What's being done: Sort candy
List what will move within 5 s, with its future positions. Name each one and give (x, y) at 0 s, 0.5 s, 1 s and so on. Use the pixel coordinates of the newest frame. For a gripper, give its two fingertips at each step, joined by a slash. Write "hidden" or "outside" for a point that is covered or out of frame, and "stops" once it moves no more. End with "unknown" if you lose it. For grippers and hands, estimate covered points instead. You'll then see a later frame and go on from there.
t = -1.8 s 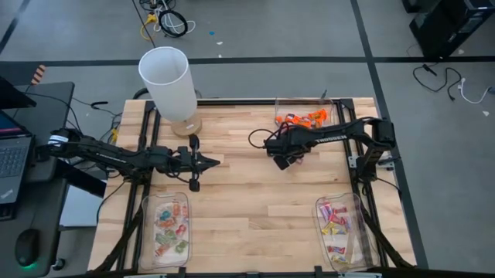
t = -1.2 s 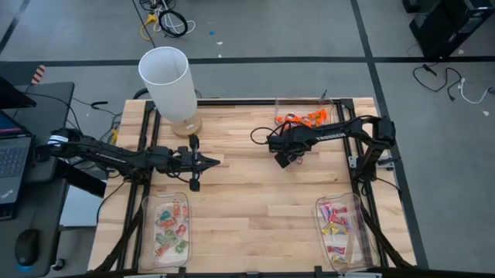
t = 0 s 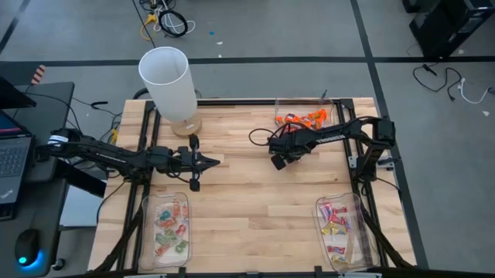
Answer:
robot's right gripper: (290, 157)/(293, 155) (289, 156)/(289, 156) (286, 155)/(287, 155) (286, 166)/(286, 166) (308, 215)/(308, 215) (335, 226)/(335, 226) (345, 226)/(345, 226) (336, 223)/(336, 223) (326, 220)/(326, 220) stops

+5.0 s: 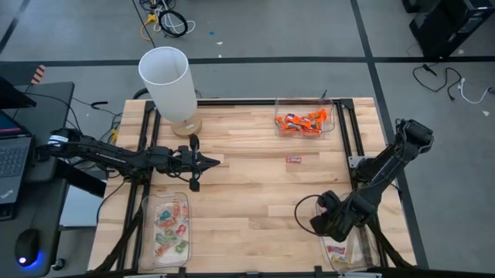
robot's right gripper: (324, 222)/(327, 221) (322, 219)/(324, 218) (307, 184)/(309, 183) (295, 156)/(296, 155) (290, 142)/(291, 141) (284, 144)/(285, 143) (283, 152)/(285, 150) (285, 157)/(288, 153) stops

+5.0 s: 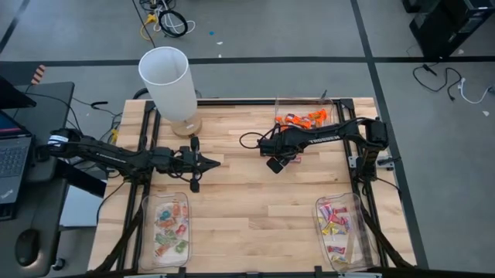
robot's right gripper: (285, 158)/(290, 153) (284, 159)/(290, 154) (287, 161)/(293, 157) (287, 161)/(294, 158) (288, 161)/(293, 158) (286, 161)/(288, 160) (288, 162)/(288, 162) (293, 163)/(293, 163) (312, 193)/(312, 193) (339, 214)/(339, 214) (336, 240)/(336, 240)

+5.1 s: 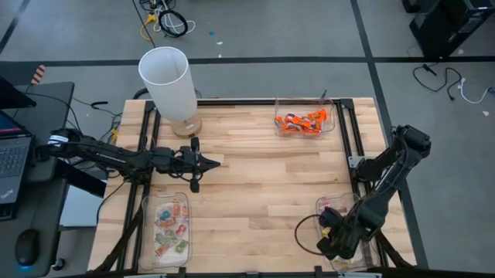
robot's left gripper: (220, 164)/(220, 165) (220, 164)/(220, 165) (220, 166)/(220, 166) (219, 172)/(219, 172) (219, 173)/(219, 173) (218, 171)/(218, 172) (218, 170)/(218, 171) (213, 169)/(213, 169) (204, 176)/(204, 176) (185, 191)/(185, 191) (165, 194)/(165, 195)
robot's right gripper: (334, 242)/(334, 242) (333, 243)/(335, 242) (326, 236)/(328, 234) (298, 215)/(299, 213) (268, 199)/(268, 197) (256, 184)/(256, 183) (253, 177)/(253, 177) (252, 173)/(252, 173) (261, 158)/(261, 158) (262, 160)/(262, 160) (260, 163)/(260, 163)

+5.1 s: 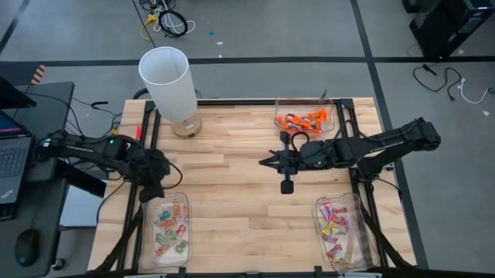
clear tray of green and orange candies: (166, 231) (166, 231) (166, 231) (166, 231) (166, 231) (166, 231) (166, 231) (166, 231) (167, 230) (170, 227) (177, 217)
robot's left gripper: (163, 195)/(163, 197) (165, 190)/(164, 196) (166, 190)/(165, 193) (163, 194)/(163, 196) (165, 188)/(165, 193) (165, 189)/(165, 193) (165, 191)/(165, 195) (164, 192)/(164, 196) (164, 194)/(164, 195) (167, 193)/(167, 193) (173, 182)/(173, 183)

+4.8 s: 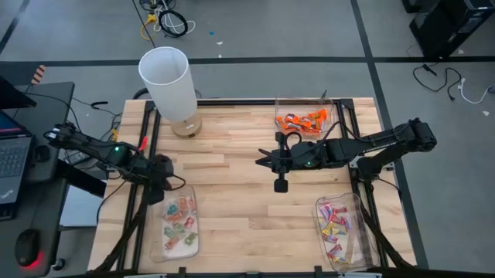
clear tray of green and orange candies: (174, 223) (183, 208) (194, 201) (205, 193) (207, 189) (207, 188) stops
robot's left gripper: (170, 188)/(170, 188) (176, 174)/(176, 174) (184, 167)/(184, 167) (192, 161)/(192, 161) (191, 156)/(192, 159) (180, 173)/(180, 178) (171, 176)/(171, 176) (180, 161)/(180, 161) (184, 179)/(184, 179) (180, 186)/(180, 186) (181, 172)/(181, 172)
robot's right gripper: (256, 163)/(256, 163) (256, 163)/(256, 163) (256, 163)/(256, 163) (256, 164)/(256, 164) (257, 168)/(257, 168) (257, 169)/(257, 169) (257, 169)/(257, 169) (257, 169)/(257, 169) (251, 179)/(251, 179) (239, 191)/(239, 191) (238, 195)/(238, 195)

